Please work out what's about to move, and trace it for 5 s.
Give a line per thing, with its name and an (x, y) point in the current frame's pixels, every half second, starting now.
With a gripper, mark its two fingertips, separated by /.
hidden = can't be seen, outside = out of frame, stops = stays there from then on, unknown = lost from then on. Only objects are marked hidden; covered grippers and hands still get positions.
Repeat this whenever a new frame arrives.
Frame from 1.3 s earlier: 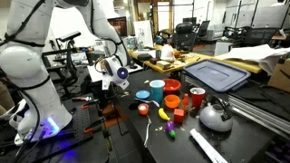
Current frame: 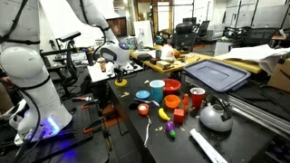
small yellow plate: (121, 82) (126, 77) (130, 73) (135, 72) (141, 75) (144, 81) (146, 84) (146, 86) stops
gripper: (119, 82)/(118, 82) (124, 77)/(124, 76) (127, 74)/(127, 74) (133, 72)/(132, 72) (138, 76)/(138, 76) (142, 83)/(142, 83) (144, 85)/(142, 85) (140, 83)/(137, 82) (136, 78)/(134, 75) (133, 76)/(130, 72) (130, 75)/(128, 70)

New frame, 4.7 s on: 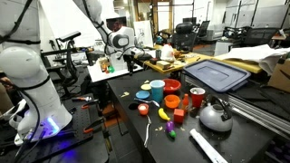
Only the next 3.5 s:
gripper: (131, 76)/(129, 71) (130, 73)/(129, 69) (132, 70)/(130, 65) (129, 65)/(127, 60) (128, 60)/(125, 56) (130, 56)/(126, 53) (133, 50)/(128, 48) (131, 47)/(127, 44)

